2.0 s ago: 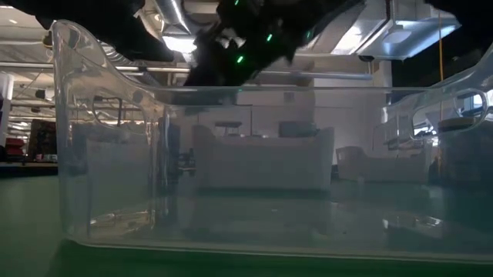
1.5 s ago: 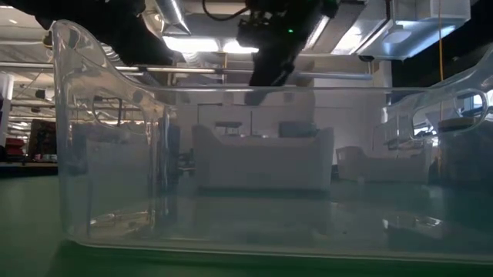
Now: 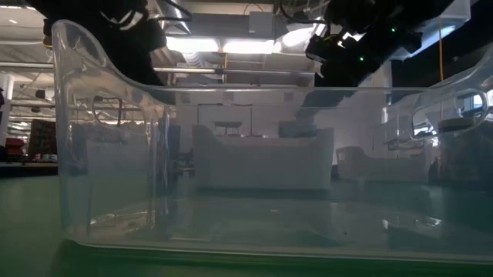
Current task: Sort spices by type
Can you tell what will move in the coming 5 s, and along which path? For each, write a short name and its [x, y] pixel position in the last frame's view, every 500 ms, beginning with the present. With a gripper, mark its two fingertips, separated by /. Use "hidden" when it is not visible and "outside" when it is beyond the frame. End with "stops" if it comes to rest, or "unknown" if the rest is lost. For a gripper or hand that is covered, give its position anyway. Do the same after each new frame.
dark spice jar: [169, 150] [169, 150] [169, 150] [169, 150] [168, 133] [161, 123] [151, 127] [147, 142] [149, 152] hidden hidden
robot's left gripper: [176, 108]/[174, 104] [174, 114]/[173, 112] [171, 127]/[170, 128] [174, 136]/[172, 138] [176, 120]/[177, 120] [159, 84]/[167, 85] [150, 100]/[161, 103] [151, 124]/[164, 127] [151, 138]/[164, 141] [151, 132]/[167, 136] [146, 100]/[156, 105]

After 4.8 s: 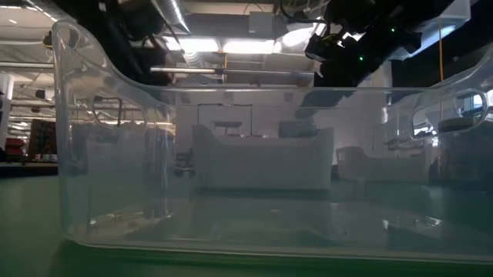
robot's left gripper: [149, 108]/[162, 112] [156, 94]/[159, 92] [166, 73]/[158, 65] [182, 31]/[168, 15] [120, 6]/outside outside outside outside outside outside outside
robot's right gripper: [295, 116]/[299, 117] [295, 116]/[299, 117] [295, 116]/[299, 117] [294, 115]/[299, 117] [294, 115]/[299, 117] [265, 65]/[274, 76] [260, 55]/[271, 67] [261, 69]/[273, 79] stops

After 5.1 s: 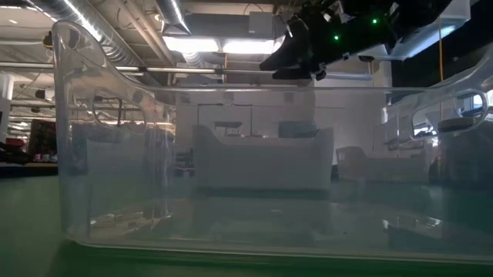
dark labelled spice bottle: hidden [30, 41] [114, 54] [126, 84] [132, 122] [131, 146] hidden hidden hidden hidden hidden
robot's left gripper: outside [40, 33]/[5, 17] [118, 57]/[117, 55] [119, 78]/[127, 81] [127, 109]/[137, 112] [126, 129]/[137, 133] [120, 138]/[132, 143] [119, 138]/[133, 143] [122, 115]/[136, 119] [147, 79]/[160, 80] [162, 60]/[170, 55]
robot's right gripper: [260, 68]/[273, 78] [259, 61]/[271, 69] [255, 25]/[267, 36] [252, 26]/[260, 38] [253, 31]/[260, 42] [254, 36]/[265, 45] [254, 37]/[265, 46] [254, 37]/[265, 46] [254, 37]/[265, 46] [255, 51]/[266, 57] [265, 63]/[282, 65]

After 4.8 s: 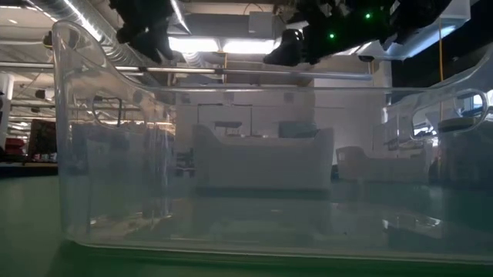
robot's left gripper: [162, 63]/[171, 59] [154, 69]/[158, 60] [160, 65]/[159, 58] [169, 30]/[169, 26] [170, 26]/[170, 24] [170, 29]/[171, 29] stops
robot's right gripper: [264, 61]/[280, 61] [264, 70]/[279, 75] [269, 83]/[282, 89] [262, 86]/[274, 93] [254, 120]/[261, 120] [251, 123]/[257, 123] [250, 135]/[257, 136] [252, 127]/[259, 129] [256, 144]/[263, 143] [255, 142]/[261, 142] [278, 96]/[285, 97]

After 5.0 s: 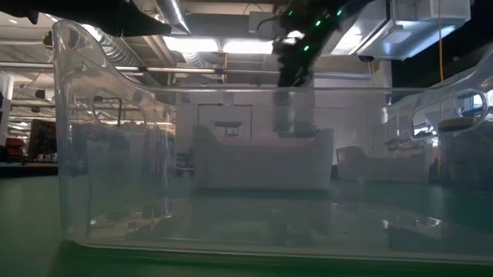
spice jar with grey lid: [286, 116] [326, 110] [360, 128] [363, 144] [352, 151] [349, 155] stops
robot's right gripper: [278, 96]/[285, 97] [321, 96]/[331, 94] [351, 123]/[362, 119] [356, 140]/[368, 136] [338, 137]/[351, 137] [339, 146]/[354, 144] [331, 128]/[347, 128] [282, 102]/[296, 107] [250, 108]/[264, 114] [236, 116]/[251, 123] [225, 126]/[240, 133]

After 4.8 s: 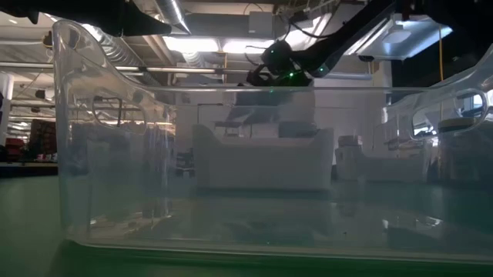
pale brown spice jar: hidden hidden hidden hidden [257, 104] [287, 84] [332, 81] [366, 116] [376, 138] [377, 149] [377, 157]
robot's right gripper: [228, 119]/[242, 126] [224, 129]/[238, 135] [226, 143]/[240, 147] [227, 142]/[238, 145] [233, 112]/[242, 116] [282, 67]/[292, 67] [324, 67]/[336, 64] [358, 107]/[372, 102] [367, 133]/[383, 128] [368, 139]/[384, 135] [368, 148]/[386, 141]

